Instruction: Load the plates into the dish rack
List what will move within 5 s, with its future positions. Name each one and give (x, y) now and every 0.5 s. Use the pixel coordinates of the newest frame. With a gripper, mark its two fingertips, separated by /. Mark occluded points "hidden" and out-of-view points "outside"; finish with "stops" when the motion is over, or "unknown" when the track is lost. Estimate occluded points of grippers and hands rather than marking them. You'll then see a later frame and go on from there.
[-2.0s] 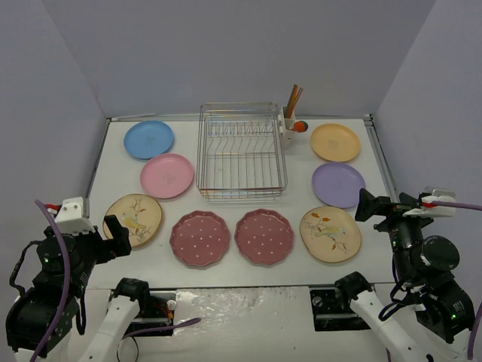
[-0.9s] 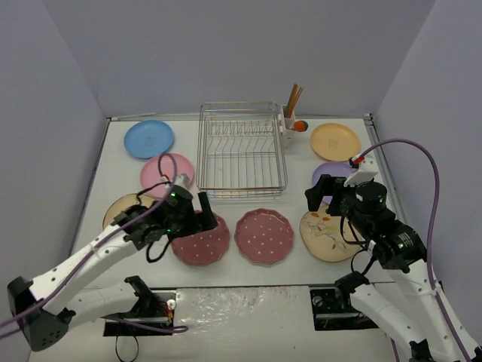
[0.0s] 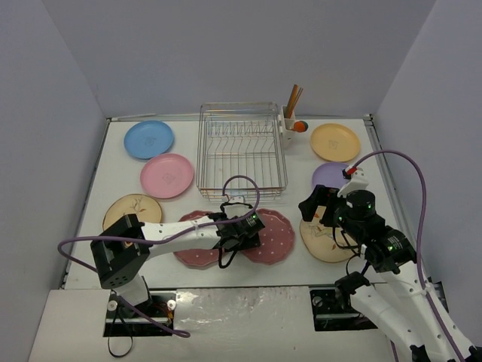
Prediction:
mauve polka-dot plate: (264, 237) (266, 237) (269, 237) (263, 234) (256, 231) (255, 231) (261, 230) (262, 229) (261, 229) (268, 224) (272, 190)
robot's left gripper: (238, 244)/(254, 242) (236, 245)/(248, 242) (241, 241)/(243, 240) (226, 242)/(228, 241) (231, 242)/(233, 240) (233, 242)/(234, 240) (238, 239)/(240, 237) (239, 241)/(241, 239) (240, 247)/(241, 246) (231, 250)/(247, 237) (188, 225)/(215, 213)
robot's right gripper: (300, 205)/(327, 207) (295, 208)/(321, 211) (288, 220)/(312, 226) (278, 234)/(300, 242) (272, 238)/(291, 248) (267, 233)/(283, 245) (265, 230)/(280, 242) (271, 231)/(279, 237) (277, 232)/(280, 234) (284, 227)/(288, 228) (289, 184)/(294, 183)

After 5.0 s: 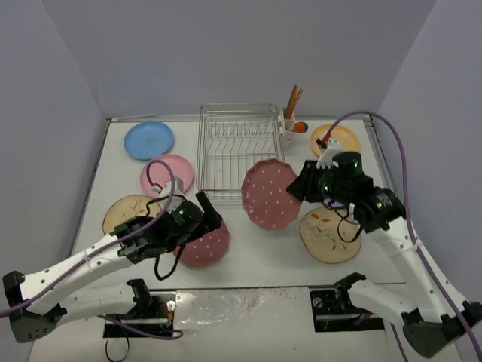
mauve polka-dot plate: (272, 195) (281, 126) (280, 122) (276, 119) (271, 124) (268, 128) stops
robot's left gripper: (193, 228)/(220, 215) (137, 215)/(170, 207) (139, 220)/(171, 216) (145, 222)/(176, 218) (144, 225)/(175, 220) (145, 230)/(175, 223) (148, 234)/(178, 228) (182, 224)/(211, 232) (207, 238)/(227, 250) (218, 250)/(227, 257) (219, 253)/(221, 255)
robot's right gripper: (289, 188)/(294, 187) (291, 122)/(297, 121) (287, 117)/(292, 116) (284, 115)/(289, 114) (277, 122)/(282, 122) (271, 125)/(282, 125) (265, 118)/(292, 119) (289, 128)/(321, 130) (298, 165)/(328, 166) (298, 175)/(328, 176) (298, 184)/(326, 185)

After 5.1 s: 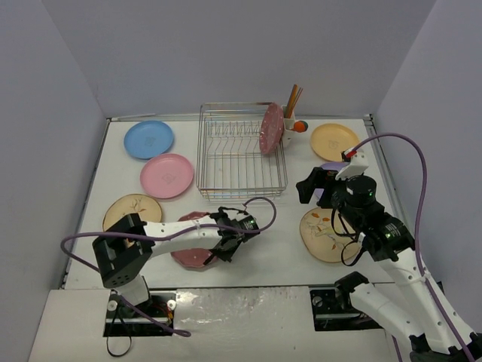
mauve polka-dot plate: (198, 240) (220, 235) (231, 227) (244, 169) (265, 139) (261, 122) (266, 119) (265, 121) (262, 128) stops
robot's left gripper: (218, 253)/(220, 255) (236, 238)/(238, 239) (243, 228)/(246, 229) (253, 166)/(255, 166) (272, 128)/(274, 127) (266, 108)/(267, 107) (268, 102)/(269, 101) (268, 104)/(269, 103) (264, 115)/(265, 114) (262, 120)/(269, 114) (230, 125)/(250, 115)
robot's right gripper: (298, 184)/(326, 185) (299, 184)/(327, 186) (304, 173)/(332, 174) (308, 167)/(336, 170) (307, 169)/(335, 172) (305, 171)/(333, 173) (301, 171)/(329, 173) (305, 174)/(334, 177) (307, 177)/(335, 181) (308, 180)/(336, 184) (304, 189)/(331, 195)

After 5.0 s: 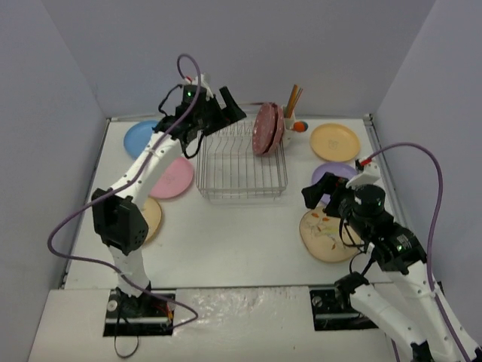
beige bird-pattern plate: (133, 220) (133, 220) (133, 220) (133, 220) (134, 216) (133, 218) (132, 222) (137, 203) (143, 184) (161, 165) (178, 152)
robot's left gripper: (225, 126)/(245, 116) (144, 208)/(164, 188) (126, 247)/(135, 220) (132, 253)/(140, 228) (135, 243)/(137, 233) (135, 243)/(135, 240) (122, 244)/(122, 241) (117, 236)/(117, 233) (123, 213)/(124, 210) (142, 184)/(142, 182) (156, 170)/(157, 167)
robot's right gripper: (303, 190)/(330, 195) (284, 199)/(310, 200) (275, 203)/(299, 199) (271, 207)/(294, 200) (270, 207)/(292, 200) (270, 207)/(291, 199) (267, 210)/(288, 201) (259, 207)/(279, 197) (242, 189)/(262, 184) (217, 162)/(237, 162) (206, 155)/(225, 158)

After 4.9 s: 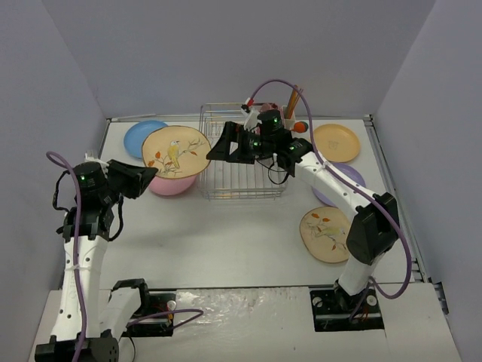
beige bird-pattern plate: (177, 152) (185, 150) (191, 147) (202, 148) (233, 152) hidden hidden hidden hidden (255, 129) (255, 129)
robot's left gripper: (155, 170)/(155, 168) (162, 165)/(162, 163) (168, 164)/(169, 162) (172, 171)/(173, 168) (149, 197)/(169, 178) (126, 210)/(155, 199) (129, 219)/(157, 209) (128, 217)/(157, 207) (128, 215)/(157, 206) (135, 215)/(163, 205) (198, 210)/(224, 203)
robot's right gripper: (207, 157)/(226, 159) (200, 153)/(217, 156) (199, 150)/(207, 153) (211, 150)/(214, 151) (252, 148)/(256, 148) (267, 113)/(272, 113) (262, 118)/(267, 117) (257, 127)/(261, 127) (249, 130)/(264, 131) (251, 116)/(278, 117) (281, 141)/(312, 140)

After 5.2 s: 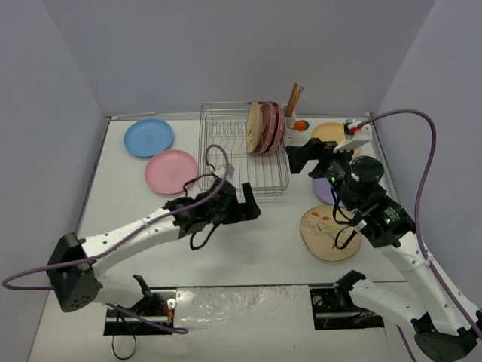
beige bird-pattern plate: (331, 235) (331, 235) (325, 236) (309, 240) (283, 243) (242, 240) (228, 235) (239, 230) (243, 229) (246, 225) (248, 222)
robot's left gripper: (233, 217)/(259, 213) (288, 233)/(312, 230) (304, 237)/(319, 233) (306, 240)/(307, 239) (258, 244)/(260, 243) (208, 244)/(209, 243) (204, 242)/(206, 241) (212, 232)/(214, 230) (216, 230)/(217, 229) (217, 226)/(219, 225) (219, 222)/(228, 217)
robot's right gripper: (287, 148)/(317, 146) (282, 164)/(310, 159) (287, 169)/(314, 162) (288, 174)/(315, 165) (277, 197)/(301, 190) (263, 233)/(283, 231) (256, 234)/(273, 234) (255, 229)/(272, 228) (253, 226)/(267, 224) (263, 221)/(265, 221) (267, 210)/(269, 210)

